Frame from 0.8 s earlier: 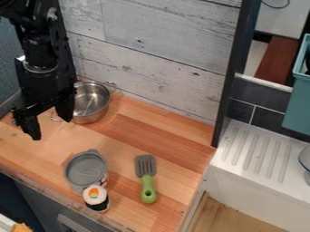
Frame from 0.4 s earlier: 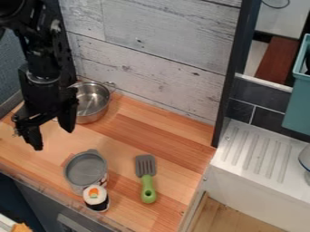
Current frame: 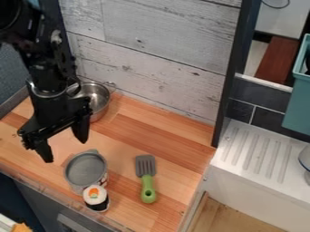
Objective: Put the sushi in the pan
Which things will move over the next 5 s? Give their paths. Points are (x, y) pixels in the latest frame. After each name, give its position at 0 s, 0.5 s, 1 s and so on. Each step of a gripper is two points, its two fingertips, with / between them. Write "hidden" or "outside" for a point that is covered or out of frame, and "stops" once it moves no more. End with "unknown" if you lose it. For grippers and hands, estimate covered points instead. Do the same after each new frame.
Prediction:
sushi roll: (96, 198) (96, 198) (96, 198) (97, 198) (100, 198) (103, 192) (102, 177) (89, 130) (76, 99) (79, 98) (80, 99)
black robot gripper: (49, 161)/(84, 142) (63, 181)/(103, 163) (77, 197)/(117, 184) (81, 208)/(120, 198) (86, 208)/(115, 202) (93, 201)/(114, 197) (92, 186)/(114, 181) (80, 140)/(101, 132) (67, 110)/(86, 103) (72, 108)/(88, 102) (73, 108)/(91, 102)

